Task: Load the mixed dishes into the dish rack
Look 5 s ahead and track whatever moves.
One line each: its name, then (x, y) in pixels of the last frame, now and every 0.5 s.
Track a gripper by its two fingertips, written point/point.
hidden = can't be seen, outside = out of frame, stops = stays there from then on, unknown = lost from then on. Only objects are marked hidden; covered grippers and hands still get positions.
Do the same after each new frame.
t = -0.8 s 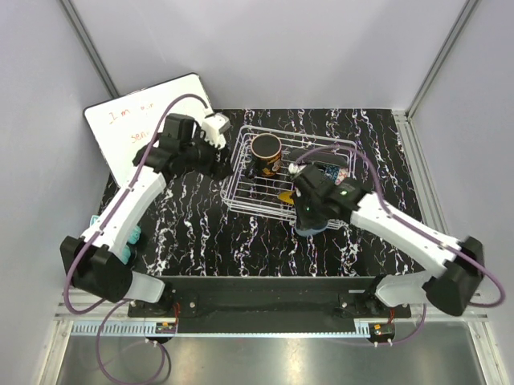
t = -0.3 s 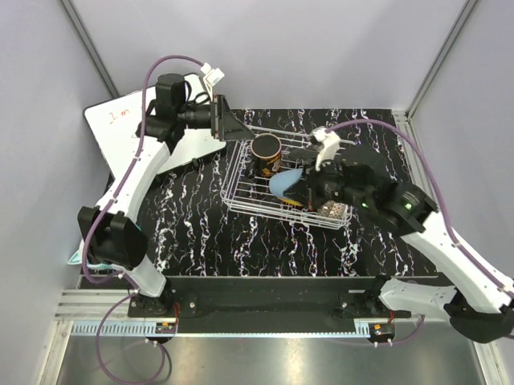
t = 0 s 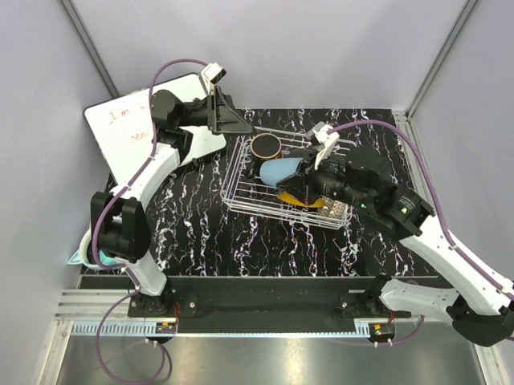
light blue cup: (281, 172) (269, 158) (258, 145) (252, 138) (253, 138) (252, 128) (240, 91) (281, 109) (263, 85) (263, 72) (260, 26)
robot's left gripper: (258, 131)/(253, 128) (261, 144)/(254, 140) (259, 144)/(252, 141) (256, 141)/(250, 138) (245, 140)/(239, 139) (248, 135)/(244, 127) (249, 85)/(242, 94) (275, 104)/(268, 111) (263, 66)/(258, 97) (266, 59)/(265, 88) outside/(278, 10)
robot's right gripper: (279, 182)/(279, 182) (262, 171)/(262, 171) (255, 154)/(255, 154) (247, 149)/(247, 149) (271, 177)/(289, 164) (301, 192)/(321, 184) (300, 184)/(317, 177) (292, 186)/(309, 179) (299, 186)/(315, 178) (301, 185)/(316, 179) (304, 188)/(319, 182)

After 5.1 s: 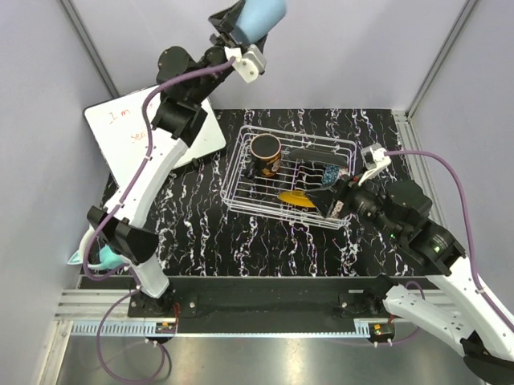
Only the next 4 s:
light blue cup: (259, 16) (248, 112) (248, 157) (246, 183) (254, 189) stops
robot's left gripper: (245, 3)/(265, 31) (234, 105)/(250, 122) (236, 156)/(247, 173) (240, 173)/(248, 189) (249, 181)/(256, 197) (250, 181)/(258, 196) (246, 182)/(257, 202) (240, 165)/(253, 188) (202, 173)/(224, 191)
robot's right gripper: (307, 191)/(322, 185) (316, 201)/(332, 195) (317, 205)/(333, 199) (318, 204)/(334, 199) (318, 204)/(334, 200) (317, 204)/(334, 200) (316, 205)/(333, 200) (314, 204)/(334, 200) (318, 204)/(344, 204)

